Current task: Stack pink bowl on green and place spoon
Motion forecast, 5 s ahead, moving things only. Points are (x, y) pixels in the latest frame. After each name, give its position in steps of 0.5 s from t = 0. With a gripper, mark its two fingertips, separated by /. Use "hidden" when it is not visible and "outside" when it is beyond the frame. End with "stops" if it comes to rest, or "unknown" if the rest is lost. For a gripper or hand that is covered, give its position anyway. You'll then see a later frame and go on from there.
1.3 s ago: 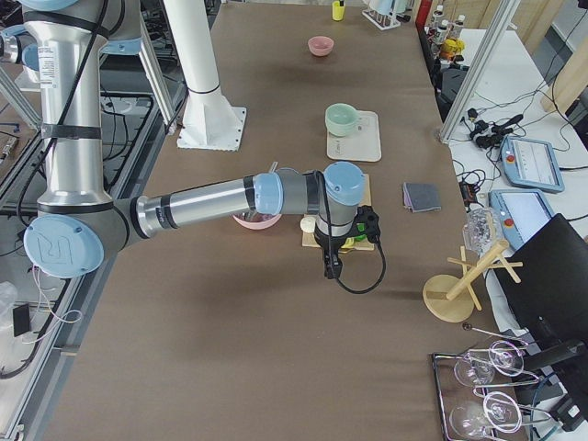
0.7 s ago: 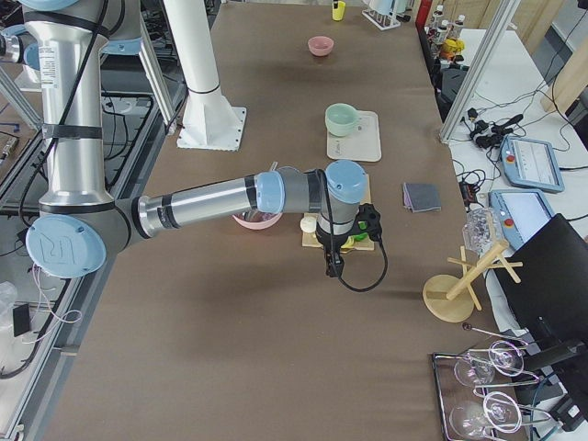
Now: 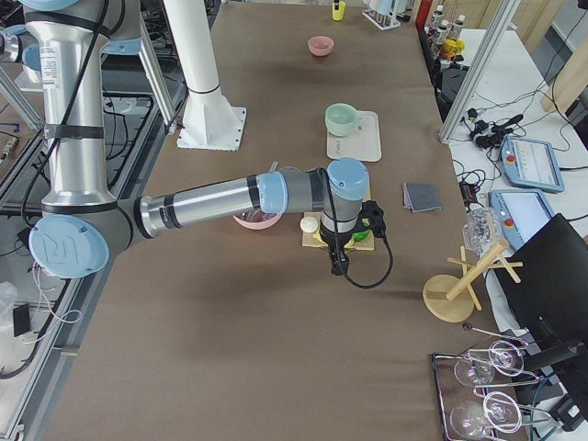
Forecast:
small pink bowl: (321, 46) (321, 46) (321, 46) (321, 46) (321, 46) (327, 46) (335, 47) (346, 68) (343, 92) (340, 107) (341, 109)
left gripper: (335, 8)/(338, 8) (335, 9)/(338, 9) (333, 14)/(336, 13) (329, 26)/(331, 24) (325, 38)/(326, 35) (330, 41)/(330, 38) (338, 40)/(338, 38) (347, 60)/(347, 58) (344, 83)/(344, 81) (341, 97)/(341, 94) (342, 97)/(342, 94)
right gripper: (339, 275)/(339, 270) (343, 273)/(343, 268) (346, 268)/(346, 264) (348, 256)/(348, 252) (350, 244)/(350, 240) (349, 232)/(349, 228) (348, 220)/(348, 216) (337, 197)/(337, 193) (345, 196)/(345, 192) (351, 199)/(351, 194) (351, 202)/(351, 198)

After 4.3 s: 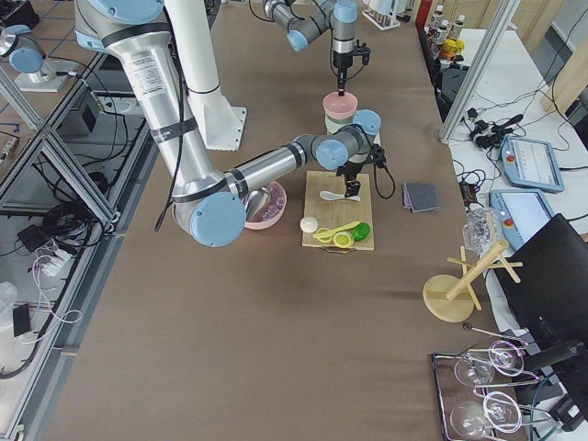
white spoon: (338, 196) (338, 196) (338, 196) (338, 192) (341, 167) (343, 142) (345, 124) (345, 114) (342, 116) stops
left gripper: (341, 96)/(341, 94) (342, 97)/(342, 94) (343, 97)/(343, 94) (344, 95)/(344, 91) (344, 81)/(343, 77) (344, 67)/(343, 63) (345, 52)/(345, 49) (347, 40)/(347, 36) (342, 32)/(341, 28) (335, 22)/(335, 19) (331, 18)/(331, 16)
right gripper: (351, 198)/(351, 193) (351, 201)/(351, 197) (351, 204)/(351, 200) (351, 202)/(351, 198) (353, 175)/(353, 172) (356, 148)/(356, 145) (354, 124)/(354, 122) (350, 108)/(352, 106) (359, 167)/(360, 164) (368, 234)/(368, 230) (371, 267)/(370, 262)

